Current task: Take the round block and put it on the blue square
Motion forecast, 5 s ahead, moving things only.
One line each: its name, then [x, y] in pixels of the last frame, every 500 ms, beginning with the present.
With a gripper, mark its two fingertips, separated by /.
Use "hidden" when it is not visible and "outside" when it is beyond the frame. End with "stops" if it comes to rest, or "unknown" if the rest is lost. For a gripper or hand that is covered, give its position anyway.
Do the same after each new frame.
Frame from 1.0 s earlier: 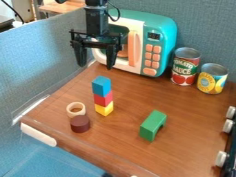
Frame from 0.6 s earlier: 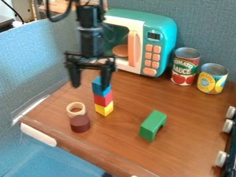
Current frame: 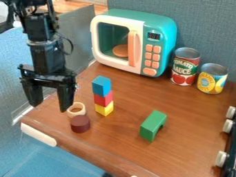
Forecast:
dark maroon round block: [80, 124] [80, 124] [80, 124] [80, 124] [80, 123] [80, 118] [83, 92] [86, 66] [93, 69] [98, 77] [98, 76]
black robot gripper: [35, 106]/[63, 112] [50, 106]/[74, 113] [59, 110]/[82, 117] [63, 122]/[86, 129] [65, 126]/[87, 132] [67, 121]/[87, 126] [70, 95]/[90, 100] [74, 68]/[93, 73] [80, 71]/[99, 76] [86, 79]/[104, 84] [85, 78]/[104, 83]

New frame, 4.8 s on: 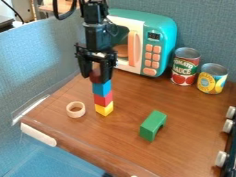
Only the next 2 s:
black robot gripper: [86, 78]/[104, 83] [85, 78]/[105, 83] [81, 75]/[103, 80] [74, 66]/[97, 73] [67, 58]/[91, 65]

